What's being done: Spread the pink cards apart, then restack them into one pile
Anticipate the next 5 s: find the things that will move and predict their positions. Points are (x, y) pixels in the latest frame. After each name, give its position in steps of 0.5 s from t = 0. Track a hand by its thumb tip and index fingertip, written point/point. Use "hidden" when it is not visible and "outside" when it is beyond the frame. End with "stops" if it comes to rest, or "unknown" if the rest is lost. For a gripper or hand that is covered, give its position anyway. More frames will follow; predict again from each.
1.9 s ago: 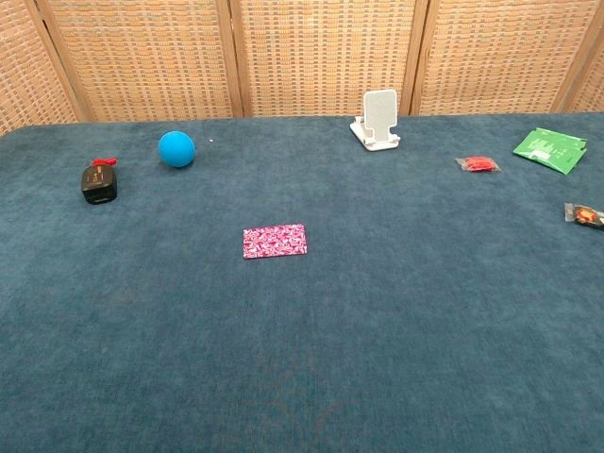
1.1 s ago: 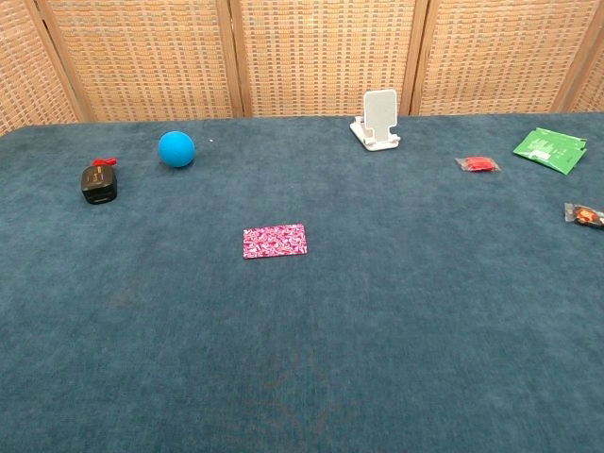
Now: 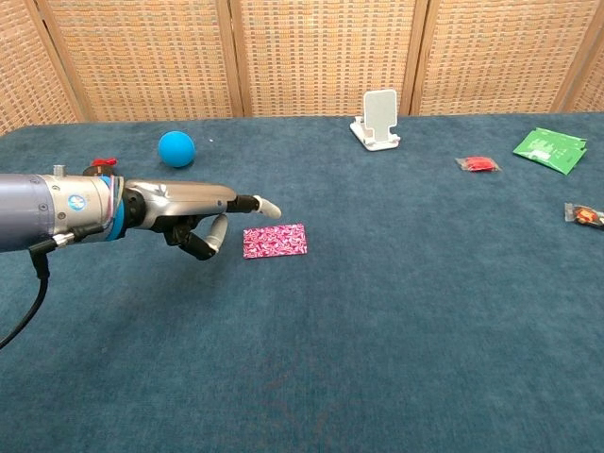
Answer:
pink patterned card: (275, 241) (275, 241) (275, 265) (264, 297) stops
pink patterned card: hidden hidden (275, 240) (275, 245) (276, 246) (259, 242) (217, 230) (193, 223) stops
five-fingered robot hand: (223, 216)/(279, 215) (242, 243)/(293, 243) (236, 271)/(293, 274) (213, 309)/(281, 312) (241, 272)/(301, 274) (237, 250)/(290, 251) (195, 236)/(245, 238) (181, 207)/(228, 188) (223, 233)/(256, 177) (252, 252)/(268, 208) (260, 260)/(273, 219)

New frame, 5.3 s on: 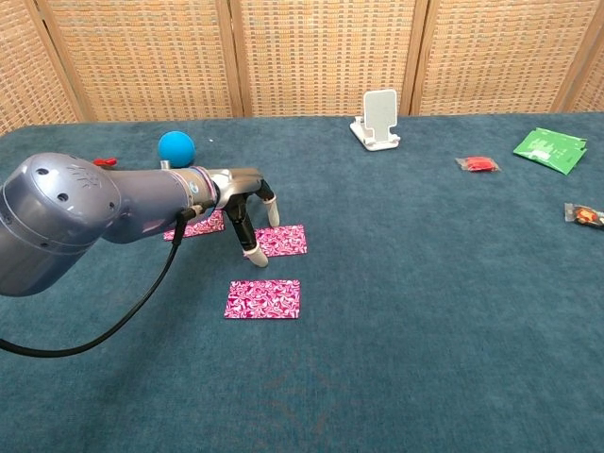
pink patterned card: (275, 242) (275, 242) (274, 242) (272, 241) (269, 235) (273, 229) (264, 254) (258, 286) (270, 294) stops
five-fingered robot hand: (265, 264)/(276, 226) (267, 264)/(276, 227) (267, 264)/(274, 228) (264, 263)/(270, 228) (262, 250)/(268, 222) (264, 238)/(271, 217) (252, 262)/(264, 239) (245, 294)/(260, 268) (259, 304)/(270, 278) (262, 304)/(274, 276) (251, 296)/(268, 260)

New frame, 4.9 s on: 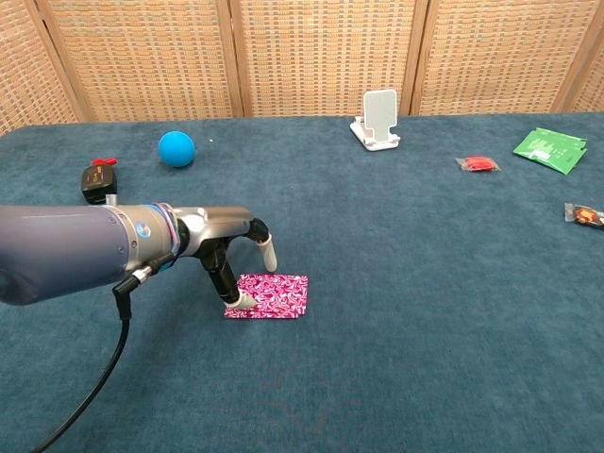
pink patterned card: hidden (193, 223) (193, 223) (193, 223) (194, 223) (194, 224) (194, 224) (197, 215) (241, 226) (270, 277) (272, 289)
five-fingered robot hand: (256, 304)/(272, 270) (232, 262)/(255, 222) (183, 225)/(192, 192) (176, 233)/(180, 206) (181, 238)/(183, 212) (184, 240)/(185, 212) (184, 241)/(184, 213) (187, 231)/(187, 206) (226, 243)/(233, 213) (250, 293)/(262, 257) (253, 306)/(265, 269)

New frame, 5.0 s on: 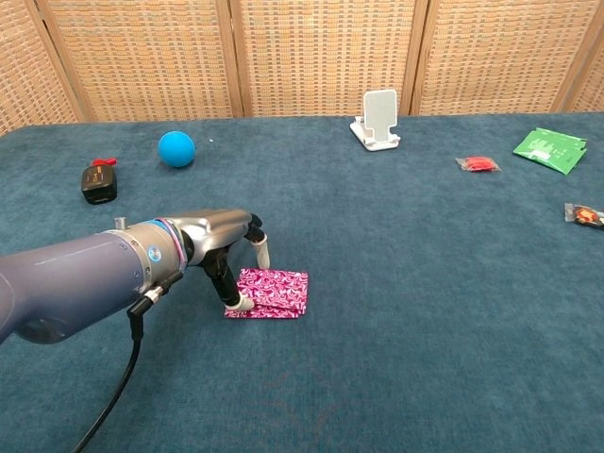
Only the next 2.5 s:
five-fingered robot hand: (253, 306)/(265, 269) (251, 315)/(262, 277) (246, 314)/(259, 273) (238, 305)/(257, 255) (198, 260)/(221, 180) (147, 211)/(170, 101)

